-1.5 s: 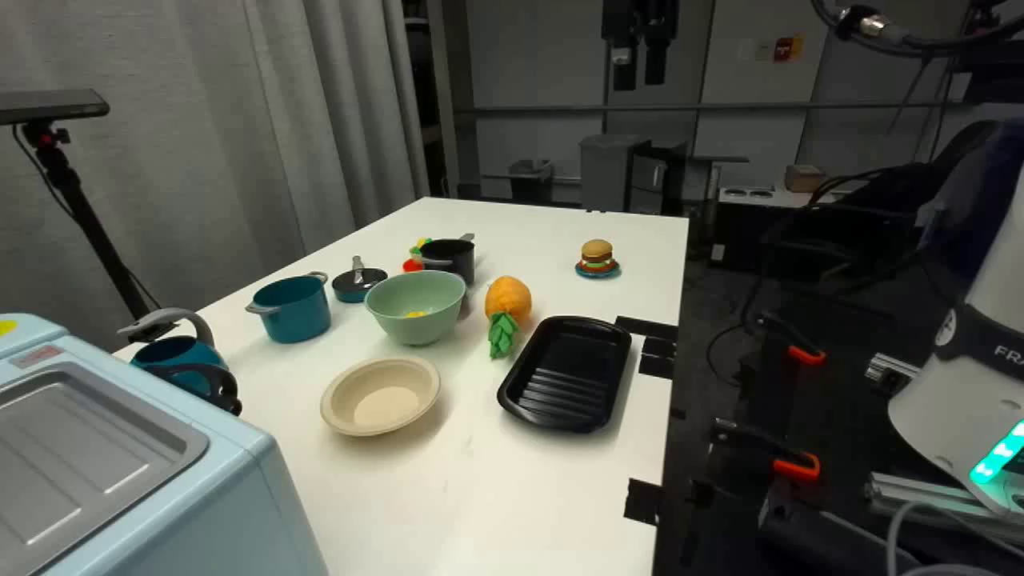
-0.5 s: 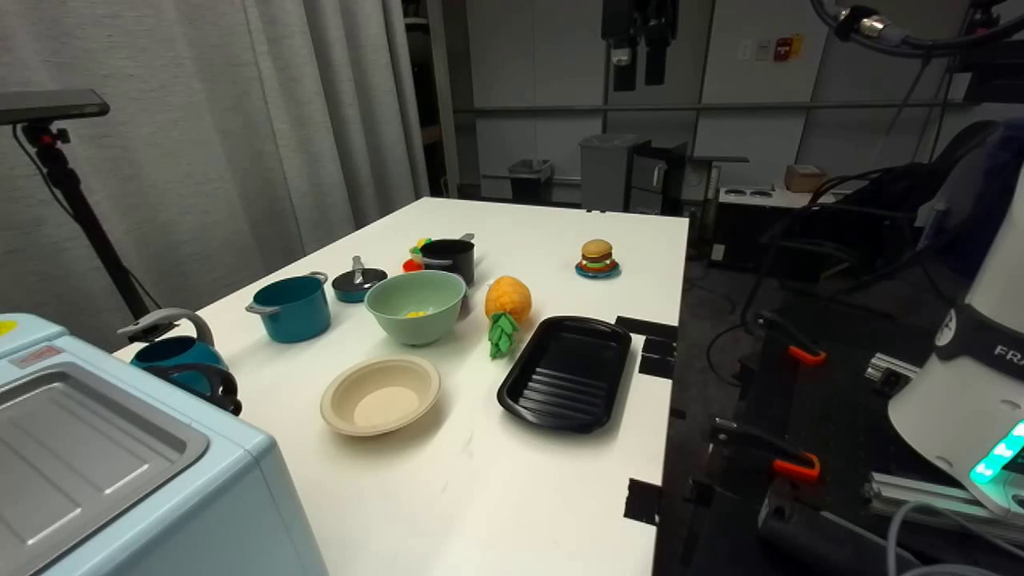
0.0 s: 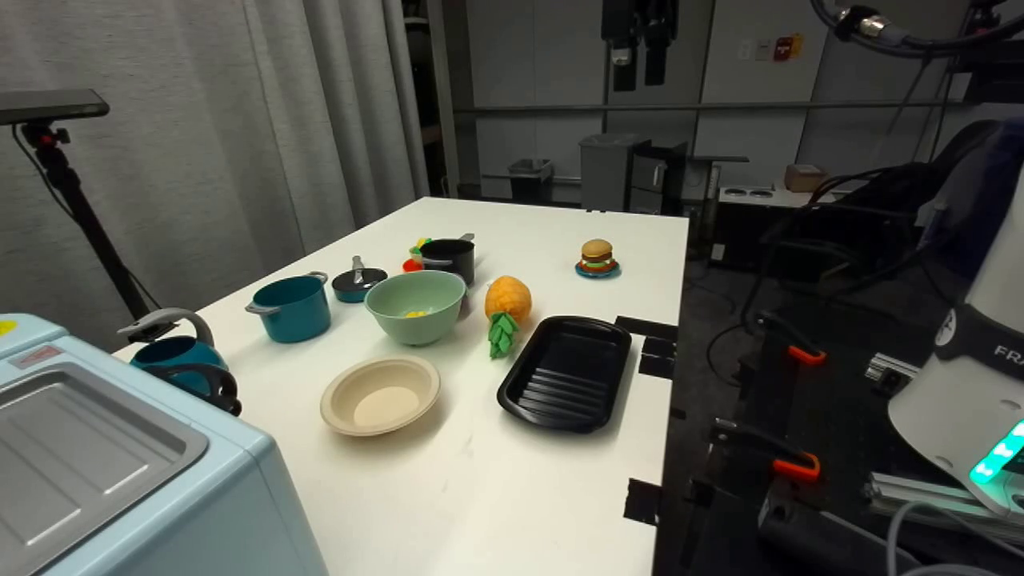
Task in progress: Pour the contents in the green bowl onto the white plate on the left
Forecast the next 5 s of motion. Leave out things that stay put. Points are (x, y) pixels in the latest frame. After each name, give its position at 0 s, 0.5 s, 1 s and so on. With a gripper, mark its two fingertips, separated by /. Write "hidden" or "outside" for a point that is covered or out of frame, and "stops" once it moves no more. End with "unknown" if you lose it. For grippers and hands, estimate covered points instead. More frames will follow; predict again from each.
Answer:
gripper: (653, 83)/(625, 90) (632, 102)/(604, 112) (573, 131)/(543, 142) (523, 169)/(491, 183) (493, 196)/(461, 211) (492, 199)/(461, 214) (490, 211)/(458, 228) (474, 236)/(441, 255) (454, 251)/(421, 270) (440, 265)/(410, 284) (442, 266)/(412, 286)

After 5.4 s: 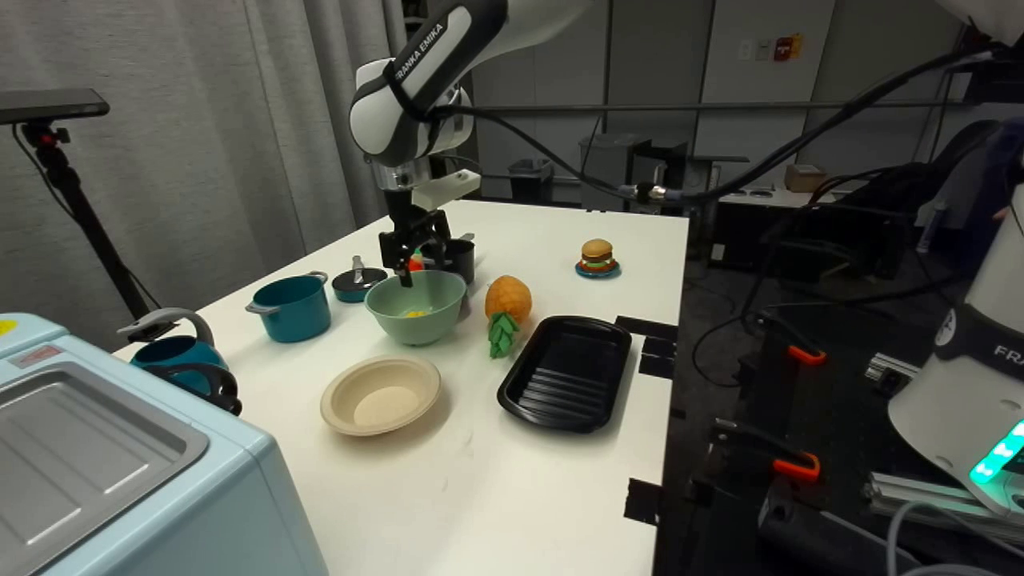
green bowl: (416, 306) (416, 306) (416, 306) (416, 306) (410, 310) (402, 298) (394, 284) (383, 268) (364, 262) (343, 281) (334, 291)
pile of yellow toy fries: (416, 322) (416, 322) (416, 322) (416, 322) (413, 326) (406, 315) (398, 302) (388, 286) (370, 283) (351, 302) (340, 315)
yellow toy fry: hidden hidden hidden hidden (406, 322) (398, 311) (389, 298) (376, 283) (357, 280) (335, 304) (327, 321)
gripper: (441, 264)/(411, 284) (441, 264)/(411, 283) (441, 265)/(412, 284) (444, 277)/(425, 291) (446, 292)/(443, 294) (439, 284)/(436, 286) (432, 269)/(429, 271) (421, 247)/(417, 249) (401, 239)/(398, 241) (378, 254)/(375, 256) (355, 266)/(353, 270)

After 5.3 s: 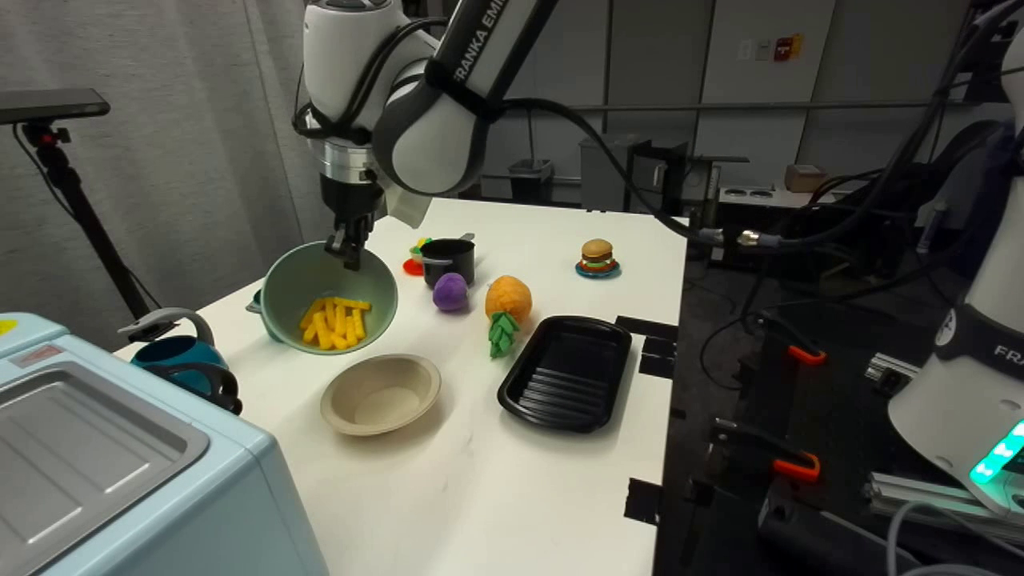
green bowl: (330, 296) (331, 292) (326, 277) (320, 259) (314, 241) (341, 239) (359, 238) (365, 235) (362, 231) (364, 228) (386, 223)
pile of yellow toy fries: (334, 322) (338, 322) (335, 309) (330, 293) (325, 277) (354, 278) (373, 278) (380, 291) (384, 362) (384, 403) (384, 404)
yellow toy fry: (323, 330) (330, 327) (328, 315) (324, 300) (321, 285) (352, 296) (433, 362) (534, 451) (550, 450) stops
gripper: (354, 261)/(352, 265) (354, 254)/(353, 258) (353, 229)/(351, 233) (342, 193)/(340, 199) (336, 186)/(334, 192) (360, 184)/(358, 190) (382, 184)/(380, 190) (380, 180)/(379, 186) (375, 174)/(374, 181) (373, 172)/(372, 178) (397, 172)/(395, 177)

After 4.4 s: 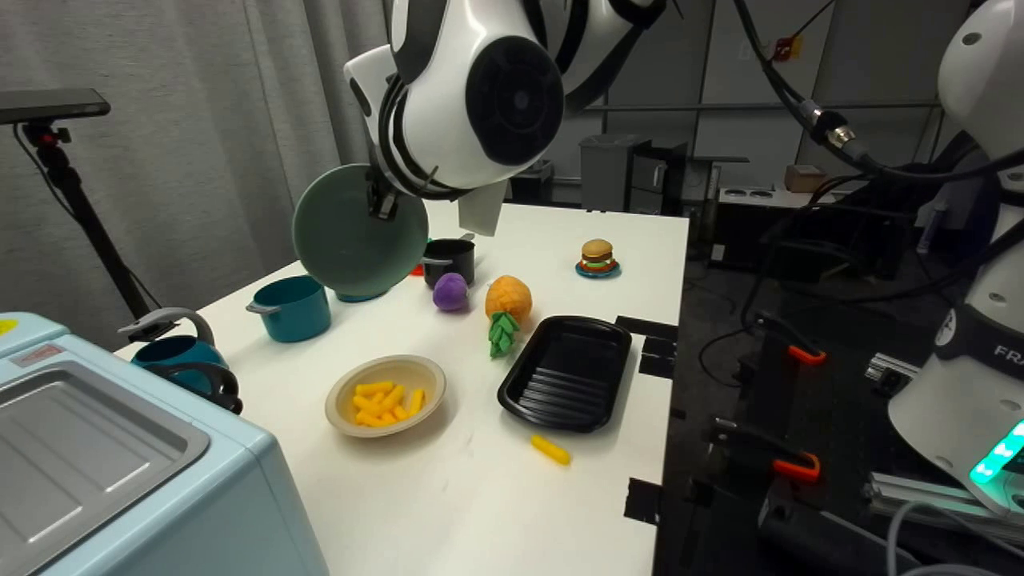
green bowl: (360, 229) (381, 224) (403, 219) (394, 233) (378, 251) (391, 259) (399, 267) (400, 287) (395, 303) stops
gripper: (373, 172)/(372, 179) (387, 173)/(385, 179) (437, 173)/(435, 177) (431, 210)/(427, 213) (417, 236)/(412, 238) (442, 246)/(438, 247) (448, 248)/(443, 249) (460, 276)/(455, 278) (436, 290)/(431, 291) (447, 284)/(431, 290) (454, 282)/(415, 296)

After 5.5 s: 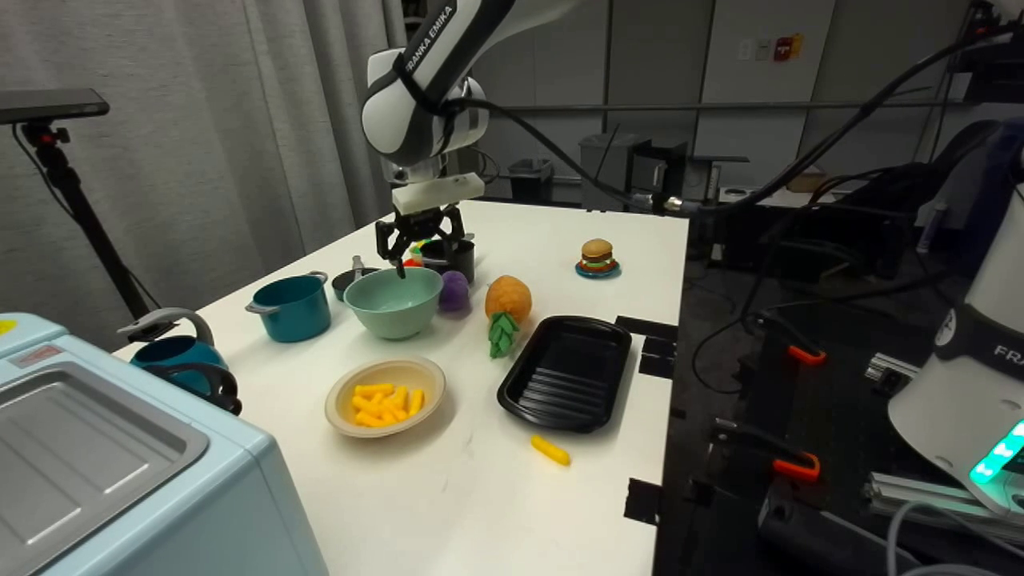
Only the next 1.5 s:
gripper: (449, 261)/(406, 274) (451, 222)/(406, 234) (459, 192)/(413, 202) (472, 182)/(427, 192)

